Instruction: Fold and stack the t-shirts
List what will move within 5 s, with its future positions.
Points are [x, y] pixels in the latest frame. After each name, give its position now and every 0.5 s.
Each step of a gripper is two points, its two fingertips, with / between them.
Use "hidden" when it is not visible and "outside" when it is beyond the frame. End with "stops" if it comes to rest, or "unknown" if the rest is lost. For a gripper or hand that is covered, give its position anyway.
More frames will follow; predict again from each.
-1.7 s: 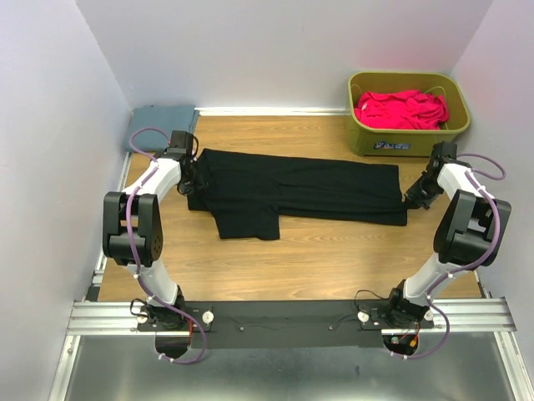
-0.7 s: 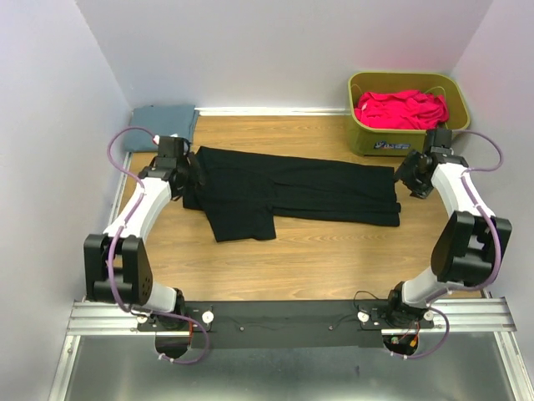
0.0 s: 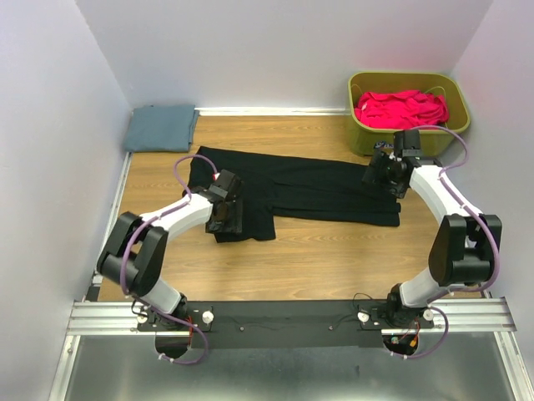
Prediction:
robot's left gripper: [220, 232]/[237, 232] [231, 227]/[231, 227] [232, 170]/[232, 170] [236, 158]/[236, 158] [214, 159]/[234, 157] [198, 190]/[208, 188] [193, 202]/[203, 200] [187, 203]/[197, 200] [180, 211]/[190, 208] [174, 206]/[187, 200] [182, 214]/[192, 208]
robot's right gripper: [363, 184]/[384, 193] [358, 186]/[379, 196] [355, 187]/[376, 194] [332, 186]/[352, 189] [303, 197]/[320, 195] [301, 202]/[314, 200] [337, 182]/[353, 183] [368, 205]/[383, 213] [388, 218]/[400, 230] [383, 200]/[393, 210] [372, 211]/[380, 220]

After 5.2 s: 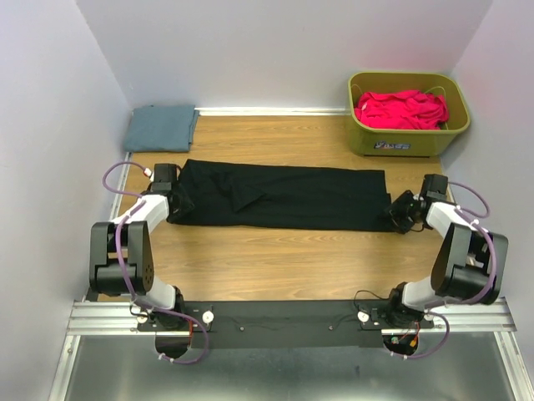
robot's left gripper: [181, 215]/[190, 209] [172, 208]/[190, 197] [171, 196]/[192, 185] [172, 199]/[192, 188] [172, 200]/[192, 188] [174, 202]/[194, 191] [181, 206]/[197, 197] [182, 220]/[198, 212] [177, 225]/[197, 216] [202, 152]/[219, 149] [221, 149]/[234, 150]
robot's right gripper: [379, 216]/[386, 225] [369, 196]/[381, 204] [257, 202]/[272, 192] [233, 211]/[245, 195] [236, 202]/[250, 186] [263, 174]/[280, 164] [292, 183]/[309, 178] [329, 216]/[347, 218] [346, 221]/[364, 226] [302, 172]/[311, 176] [276, 174]/[282, 177]

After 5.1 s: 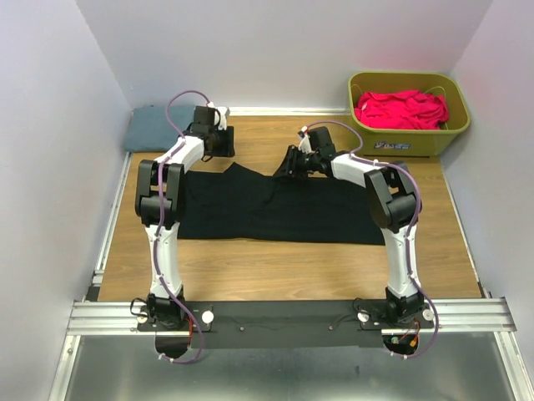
robot's left gripper: [221, 152]/[234, 153] [228, 157]/[240, 159] [231, 159]/[241, 161] [234, 161]/[240, 162] [235, 162]/[237, 162] [237, 162]/[237, 162] [234, 159]/[234, 159] [227, 164]/[227, 164] [221, 169]/[221, 169] [219, 178]/[219, 178] [214, 184]/[218, 183]
robot's right gripper: [274, 177]/[280, 180] [273, 179]/[278, 182] [271, 182]/[275, 183] [272, 184]/[272, 184] [272, 184]/[272, 184] [272, 183]/[272, 183] [272, 178]/[272, 178] [267, 182]/[267, 182] [267, 188]/[267, 188] [264, 197]/[264, 197] [262, 206]/[265, 205]

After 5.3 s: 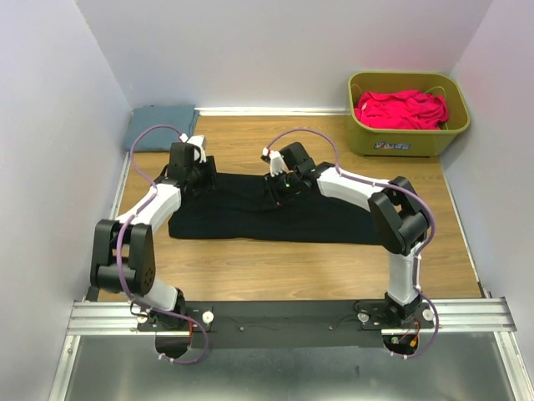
black t-shirt: [280, 208] [280, 208] [282, 208] [286, 211] [288, 216] [291, 222] [290, 221] [288, 217] [274, 200] [267, 200] [264, 201]
robot's left gripper: [207, 183]/[220, 182] [202, 188]/[216, 185] [199, 199]/[212, 194] [223, 169]/[236, 168] [240, 152]/[253, 153] [229, 138]/[247, 135] [245, 179]/[260, 175] [248, 177]/[263, 174] [238, 154]/[252, 154] [237, 151]/[252, 152] [236, 146]/[256, 148]
robot's right gripper: [262, 208]/[266, 206] [282, 201]/[289, 198] [313, 225]/[327, 224] [304, 248]/[319, 244] [280, 262]/[295, 256] [285, 242]/[302, 235] [303, 252]/[320, 245] [300, 251]/[317, 244] [278, 242]/[294, 235] [264, 252]/[278, 246] [253, 249]/[268, 242]

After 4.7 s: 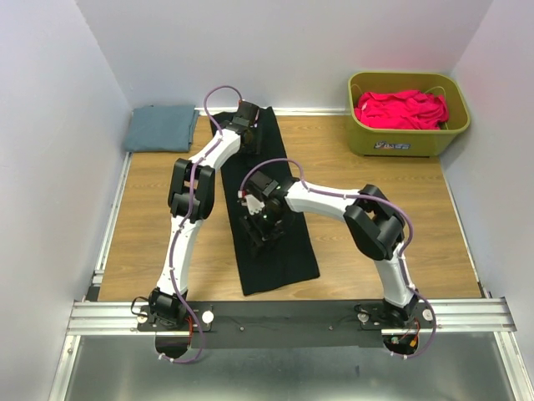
robot's left gripper: [238, 150]/[253, 152] [234, 126]/[256, 126] [216, 184]/[240, 180] [225, 249]/[248, 243] [233, 271]/[255, 266] [234, 285]/[252, 282] [237, 289]/[250, 286] [247, 289]/[249, 288] [249, 289]/[249, 289] [250, 292]/[250, 292] [250, 299]/[250, 299]
robot's right gripper: [253, 256]/[266, 250] [260, 238]/[277, 230] [308, 260]/[321, 256] [312, 272]/[321, 270] [308, 273]/[317, 271] [307, 274]/[316, 272] [307, 274]/[315, 272] [311, 273]/[311, 273] [315, 273]/[315, 273] [317, 274]/[317, 274] [322, 278]/[322, 278]

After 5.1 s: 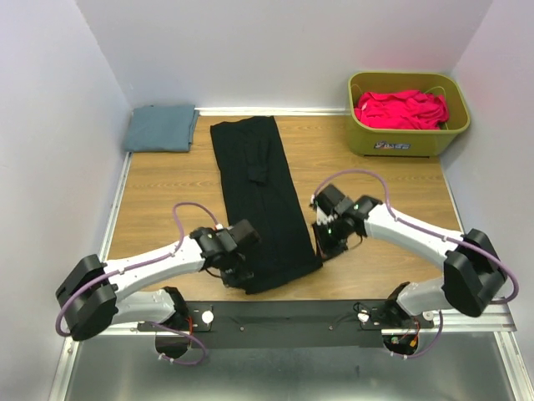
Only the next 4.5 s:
black t-shirt: [264, 206] [258, 185] [257, 179] [256, 175] [256, 174] [256, 174] [256, 174] [255, 175] [253, 179] [253, 179]
robot's left gripper: [249, 288]/[249, 288] [233, 225]/[233, 225] [225, 198]/[225, 198] [224, 184]/[224, 184] [217, 186]/[224, 184] [217, 185]/[228, 181] [243, 218]/[247, 217] [242, 220]/[247, 219] [237, 227]/[242, 226] [229, 194]/[234, 192]
robot's right gripper: [318, 263]/[318, 263] [302, 210]/[302, 210] [296, 191]/[296, 191] [293, 178]/[293, 178] [294, 179]/[294, 179] [288, 170]/[297, 169] [268, 192]/[274, 191] [262, 187]/[268, 186] [252, 156]/[259, 154] [274, 168]/[281, 168]

